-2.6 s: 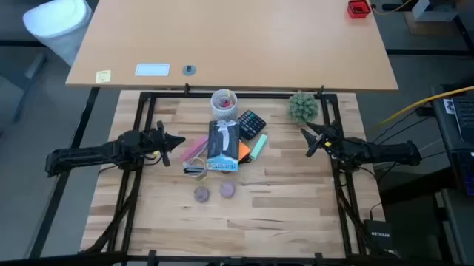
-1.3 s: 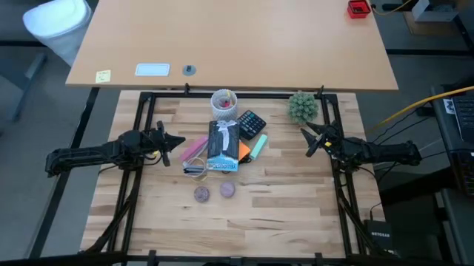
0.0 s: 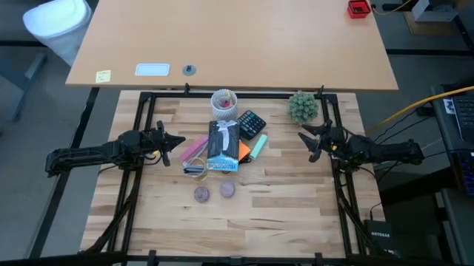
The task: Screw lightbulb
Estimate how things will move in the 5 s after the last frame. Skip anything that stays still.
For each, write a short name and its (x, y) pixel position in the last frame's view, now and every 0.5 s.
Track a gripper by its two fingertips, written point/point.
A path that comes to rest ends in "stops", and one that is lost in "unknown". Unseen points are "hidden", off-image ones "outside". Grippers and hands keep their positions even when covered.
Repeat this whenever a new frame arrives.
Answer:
white light bulb: hidden hidden hidden hidden hidden hidden (220, 130) (219, 129) (214, 126) (212, 125) (210, 124)
black and blue packet: (223, 146) (223, 146) (223, 146) (223, 146) (223, 143) (226, 135) (236, 132) (245, 125) (247, 132) (254, 126) (262, 120)
white pen cup: (224, 106) (224, 106) (224, 106) (224, 106) (226, 104) (229, 100) (231, 98) (236, 94) (237, 100) stops
robot's right gripper: (298, 134)/(301, 126) (279, 136)/(283, 127) (249, 135)/(248, 129) (238, 133)/(236, 128) (235, 134)/(234, 131) (246, 120)/(246, 120) (254, 119)/(254, 118) (266, 112)/(265, 112) (265, 124)/(265, 123) (270, 120)/(270, 120) (280, 117)/(280, 117)

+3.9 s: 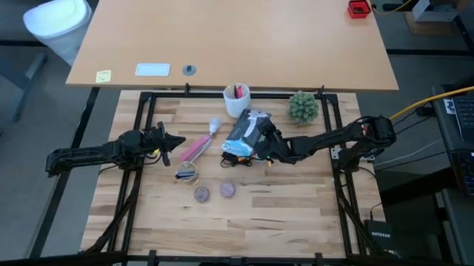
black and blue packet: (246, 133) (253, 127) (260, 121) (270, 108) (275, 111) (278, 114) stops
green succulent plant: (303, 107) (303, 107) (303, 107) (303, 107) (304, 106) (313, 104) stops
robot's right gripper: (265, 122)/(264, 122) (269, 121)/(269, 120) (277, 119)/(277, 118) (293, 109)/(293, 108) (290, 113)/(291, 112) (303, 114)/(303, 113) (301, 120)/(302, 117) (293, 123)/(295, 117) (277, 130)/(278, 125) (259, 136)/(259, 131) (253, 141)/(252, 134)

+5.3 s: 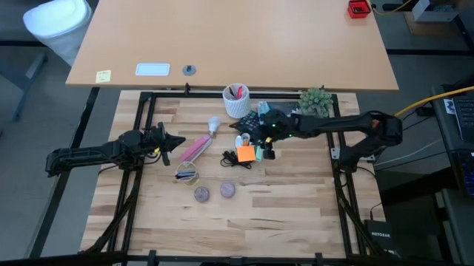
round chrome lamp base: (245, 143) (245, 143) (243, 142) (236, 134) (227, 122) (241, 135) (251, 154) (253, 174) (244, 168) (243, 160) (243, 160)
orange sticky note: (246, 154) (246, 154) (244, 153) (241, 147) (236, 137) hidden hidden hidden hidden hidden hidden
bundled black cord: (236, 160) (236, 160) (233, 159) (226, 152) (218, 141) (233, 153) (246, 169) (250, 194) (242, 191) (238, 182) (238, 182)
round lilac container: (227, 190) (227, 190) (227, 190) (227, 190) (227, 190) (227, 190) (227, 190) (227, 190) (218, 190) stops
robot's left gripper: (185, 139)/(185, 140) (186, 140)/(186, 140) (186, 140)/(186, 140) (186, 140)/(186, 140) (186, 140)/(186, 140) (186, 140)/(186, 140) (186, 140)/(186, 140) (186, 140)/(186, 140) (186, 140)/(186, 140) (186, 140)/(186, 140) (175, 125)/(175, 125)
robot's right gripper: (251, 144)/(250, 138) (246, 144)/(246, 138) (245, 142)/(245, 141) (237, 134)/(237, 134) (226, 116)/(226, 116) (235, 138)/(235, 138) (252, 156)/(252, 156) (251, 176)/(251, 176) (243, 168)/(243, 168) (243, 161)/(242, 160) (236, 161)/(235, 152)

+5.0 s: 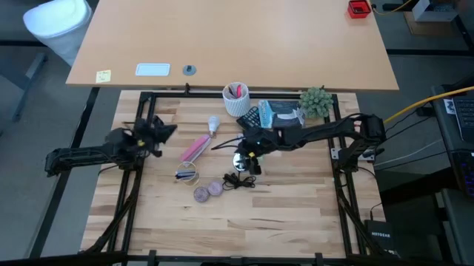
white light bulb: (213, 125) (213, 125) (213, 125) (213, 125) (213, 125) (213, 125) (213, 124) (213, 123) (215, 117) (219, 107) (225, 117)
robot's left gripper: (175, 125)/(175, 125) (182, 119)/(182, 119) (222, 127)/(222, 128) (218, 113)/(222, 116) (203, 119)/(209, 121) (211, 133)/(217, 135) (215, 130)/(220, 131) (215, 127)/(219, 128) (218, 126)/(222, 127) (218, 113)/(221, 114) (225, 129)/(228, 132)
robot's right gripper: (236, 161)/(235, 152) (241, 141)/(239, 131) (274, 119)/(274, 109) (285, 109)/(287, 100) (287, 105)/(290, 97) (285, 105)/(287, 97) (285, 105)/(287, 97) (284, 107)/(286, 100) (284, 108)/(286, 100) (285, 109)/(287, 101) (277, 120)/(275, 113)

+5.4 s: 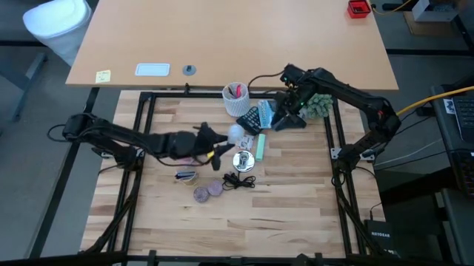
white light bulb: (234, 136) (245, 139) (249, 127) (247, 136) (246, 144) (242, 142) (245, 148) (249, 153) (255, 154) (254, 149) (246, 142)
robot's left gripper: (232, 138)/(234, 144) (246, 141)/(249, 147) (252, 126)/(252, 131) (248, 145)/(246, 150) (246, 146)/(244, 151) (243, 144)/(240, 149) (246, 151)/(244, 157) (250, 153)/(249, 158) (260, 155)/(259, 161) (252, 147)/(251, 152) (249, 145)/(248, 150)
robot's right gripper: (276, 130)/(272, 125) (273, 132)/(270, 126) (273, 132)/(270, 126) (266, 126)/(262, 121) (260, 144)/(257, 137) (282, 136)/(282, 128) (277, 139)/(277, 132) (267, 143)/(268, 136) stops

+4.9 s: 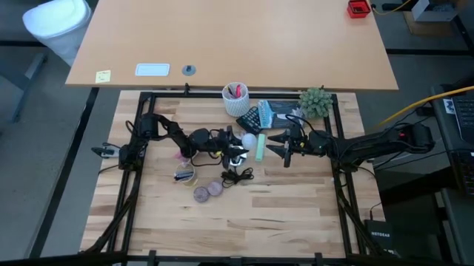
white light bulb: (247, 143) (242, 138) (238, 127) (237, 133) (236, 138) stops
robot's left gripper: (249, 145)/(249, 151) (243, 140)/(243, 144) (239, 130)/(239, 135) (232, 139)/(231, 144) (237, 143)/(236, 148) stops
robot's right gripper: (266, 145)/(268, 138) (266, 145)/(268, 138) (266, 145)/(268, 138) (266, 142)/(268, 135) (252, 139)/(255, 132) (246, 138)/(249, 130) (242, 141)/(245, 133) (233, 141)/(236, 133) (232, 139)/(235, 131) (239, 140)/(242, 131) (235, 141)/(238, 133)

